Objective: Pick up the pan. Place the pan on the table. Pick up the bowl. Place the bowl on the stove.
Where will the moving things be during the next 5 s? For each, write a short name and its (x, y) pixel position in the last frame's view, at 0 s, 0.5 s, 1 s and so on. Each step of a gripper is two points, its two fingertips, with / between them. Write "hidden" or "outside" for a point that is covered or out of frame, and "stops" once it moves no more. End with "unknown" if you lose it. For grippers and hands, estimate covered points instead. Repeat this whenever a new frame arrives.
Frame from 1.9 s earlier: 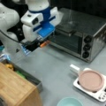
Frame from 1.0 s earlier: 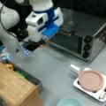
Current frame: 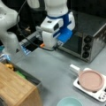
gripper: (57, 49)/(66, 40) (60, 51)/(68, 42) (62, 54)/(70, 45) (66, 58)/(74, 49) (68, 60)/(76, 51) (69, 63)/(76, 54) (70, 65)/(77, 56) (71, 69)/(79, 59) (71, 71)/(79, 61) (71, 73)/(78, 64) (70, 74)/(78, 65)

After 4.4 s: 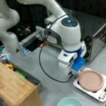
pink pan with white handle: (90, 79) (90, 79) (90, 79) (90, 79) (90, 79) (90, 79) (90, 79) (90, 79) (90, 79) (90, 77) (89, 73)
gripper: (71, 73)/(78, 64) (70, 74)/(78, 65) (71, 74)/(79, 66) (71, 74)/(80, 65) (71, 74)/(80, 65) (71, 74)/(79, 66) (73, 72)/(78, 67) (75, 71)/(77, 69) (75, 71)/(77, 69) (75, 70)/(77, 68) (76, 67)/(78, 65)

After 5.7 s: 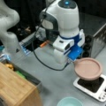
pink pan with white handle: (87, 68) (82, 65) (78, 61) (71, 59) (66, 59) (62, 60) (60, 62) (60, 66) (59, 70) (59, 72) (60, 74)
gripper: (70, 60)/(72, 57) (65, 56)/(68, 54) (61, 54)/(64, 52) (54, 52)/(56, 50) (50, 50)/(52, 48) (47, 52)/(49, 50) (46, 55)/(48, 53) (44, 59)/(46, 57) (46, 63)/(47, 62) (47, 66)/(49, 64) (47, 67)/(49, 65)

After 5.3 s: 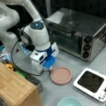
gripper: (47, 68)/(50, 65) (45, 71)/(53, 63) (45, 71)/(53, 63) (46, 69)/(54, 61) (45, 65)/(53, 56) (45, 61)/(54, 52) (47, 55)/(56, 47) (48, 54)/(58, 45) (51, 54)/(61, 45) (53, 56)/(63, 47) (56, 61)/(68, 51)

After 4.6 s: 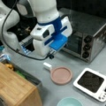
gripper: (53, 57)/(64, 47) (57, 62)/(69, 52) (57, 71)/(68, 59) (56, 80)/(68, 68) (56, 87)/(68, 74) (57, 96)/(69, 82) (58, 103)/(70, 88) outside/(71, 93) outside/(72, 93) outside/(71, 94) outside/(70, 96)

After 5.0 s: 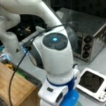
gripper: outside/(70, 96) outside/(70, 99) outside/(69, 104) outside outside outside outside outside outside outside outside

